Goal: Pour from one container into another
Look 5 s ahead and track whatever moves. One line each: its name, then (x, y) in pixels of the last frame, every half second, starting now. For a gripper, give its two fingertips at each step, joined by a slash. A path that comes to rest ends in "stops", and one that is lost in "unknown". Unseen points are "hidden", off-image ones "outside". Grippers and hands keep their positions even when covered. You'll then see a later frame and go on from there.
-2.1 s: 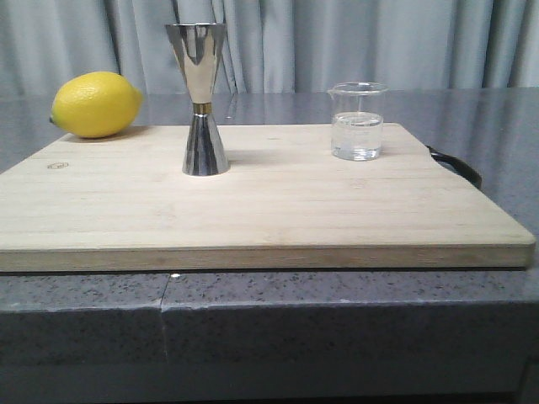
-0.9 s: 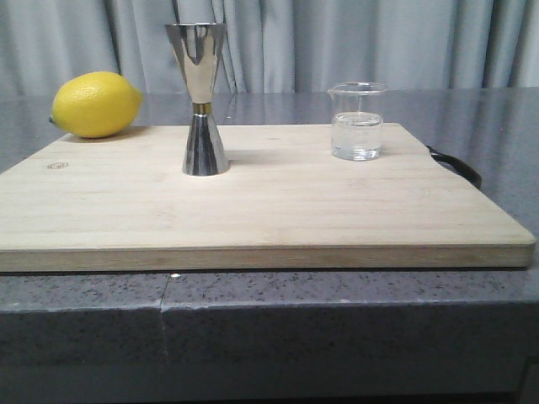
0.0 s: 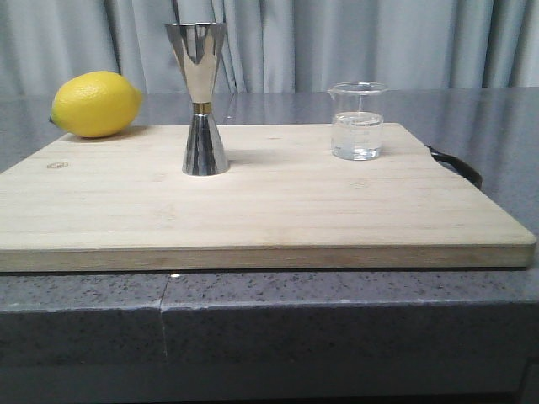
steel double-cone jigger: (201, 99) (201, 99) (201, 99) (201, 99) (201, 99) (201, 99) (201, 99) (201, 92) (196, 18) (191, 7) (192, 6)
robot's left gripper: outside outside outside (48, 91)/(82, 87) (154, 110)/(179, 115) (209, 111)/(234, 115) (229, 127)/(250, 131) (241, 121)/(248, 121) (233, 32)/(239, 30) (231, 19)/(236, 16) (234, 16)/(239, 13)
robot's right gripper: outside outside outside outside outside outside outside outside (441, 78)/(483, 74) (359, 114)/(412, 106) (342, 117)/(392, 108)

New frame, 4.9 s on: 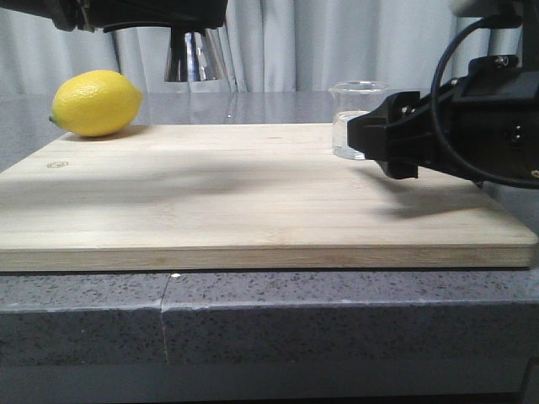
steel double-cone jigger: (192, 6) (192, 8) (191, 9) (191, 10) (189, 13) (189, 12) (188, 15) (187, 24) stops
small clear glass beaker: (357, 121) (357, 121) (353, 120) (349, 106) (348, 44) hidden hidden hidden hidden hidden hidden
robot's left gripper: (234, 16)/(239, 13) (234, 19)/(239, 15) (236, 19)/(240, 16) (236, 19)/(240, 15) (235, 24)/(239, 21) (236, 22)/(240, 19) (237, 28)/(239, 26) (236, 32)/(239, 29) stops
robot's right gripper: (346, 120)/(397, 111) (317, 106)/(366, 98) (311, 109)/(348, 103) (311, 105)/(347, 99) outside outside outside outside outside outside outside

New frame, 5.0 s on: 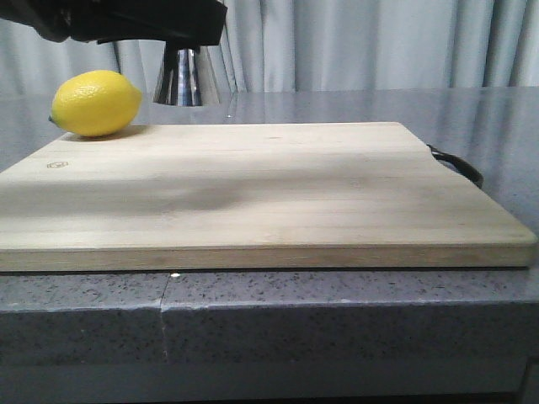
small clear glass beaker: hidden hidden hidden hidden hidden hidden hidden hidden (345, 56) (337, 89) (333, 109)
robot's right gripper: outside outside outside outside outside outside outside outside (304, 48)/(325, 41) (296, 96)/(316, 88) (294, 101)/(313, 94)

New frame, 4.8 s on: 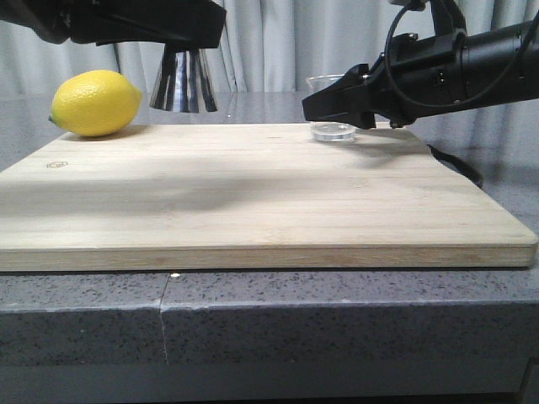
steel double-cone jigger: (183, 29) (182, 31) (181, 34) (180, 36) (168, 54) (157, 72) (145, 89) (144, 92) (144, 95) stops
robot's left gripper: (236, 34)/(238, 32) (236, 35)/(238, 33) (235, 41)/(236, 40) (234, 43)/(235, 43) (242, 52)/(246, 53) (181, 69)/(185, 70) (183, 112)/(187, 113) (184, 115)/(187, 117) (184, 115)/(187, 118) (183, 121)/(186, 123) (187, 124)/(190, 126)
robot's right gripper: (294, 101)/(313, 93) (295, 102)/(315, 94) (295, 102)/(324, 92) outside outside stops

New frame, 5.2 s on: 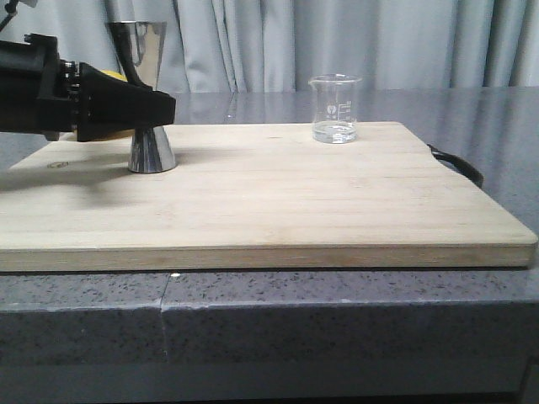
robot's left gripper: (187, 124)/(191, 126) (183, 139)/(191, 146) (149, 146)/(159, 151) (87, 73)/(97, 68) outside stops

